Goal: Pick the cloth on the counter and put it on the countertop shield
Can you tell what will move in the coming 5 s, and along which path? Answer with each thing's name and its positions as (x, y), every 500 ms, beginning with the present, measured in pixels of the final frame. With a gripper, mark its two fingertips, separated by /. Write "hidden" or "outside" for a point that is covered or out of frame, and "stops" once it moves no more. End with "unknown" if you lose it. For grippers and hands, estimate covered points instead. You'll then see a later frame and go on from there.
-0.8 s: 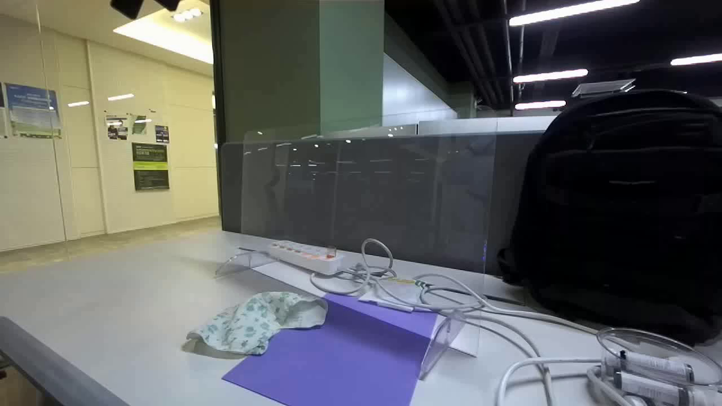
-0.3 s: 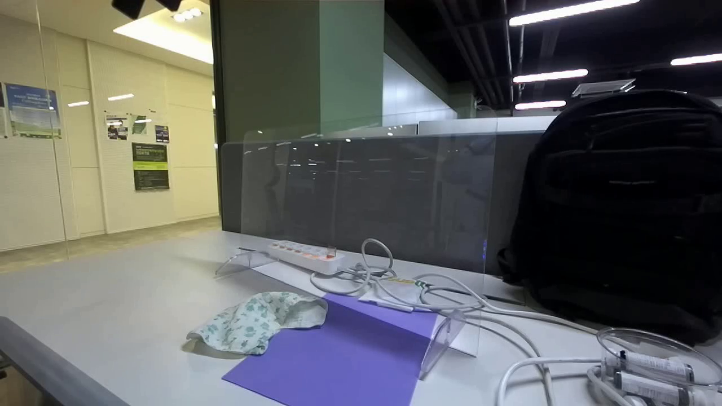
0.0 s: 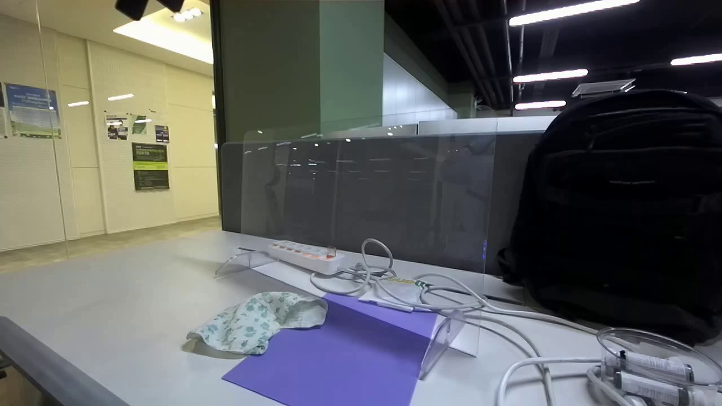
white and green floral cloth: (257, 321) (257, 321) (257, 321) (257, 321) (257, 321) (257, 321) (257, 321) (259, 320) (260, 318) (270, 305) (291, 268)
gripper: (167, 7)/(130, 16) (235, 92)/(202, 98) (264, 173)/(231, 170) (268, 184)/(234, 181) (270, 244)/(232, 239) (249, 300)/(208, 293) (257, 321)/(217, 315) (254, 338)/(234, 334) (245, 328)/(245, 328) (266, 275)/(266, 275) (285, 192)/(285, 192)

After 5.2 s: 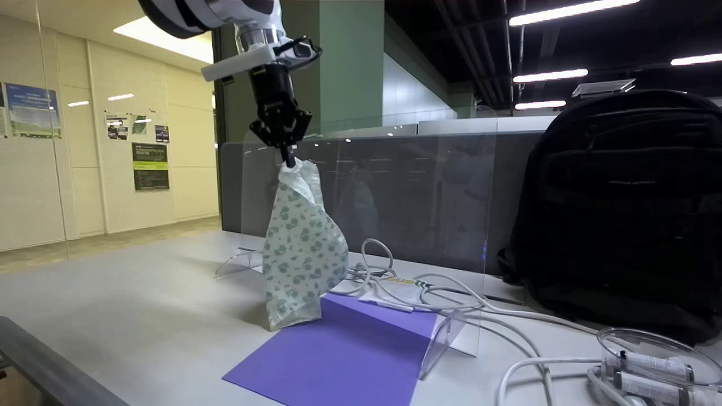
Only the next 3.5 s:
white and green floral cloth: (301, 249) (303, 243) (308, 220) (314, 189) (321, 158) (335, 153) (340, 158) (339, 166)
gripper: (291, 166)/(290, 166) (294, 165)/(293, 165) (310, 131)/(310, 132) (320, 84)/(320, 84) (354, 74)/(354, 75) (387, 92)/(386, 92) (395, 106)/(390, 110) (394, 94)/(381, 105)

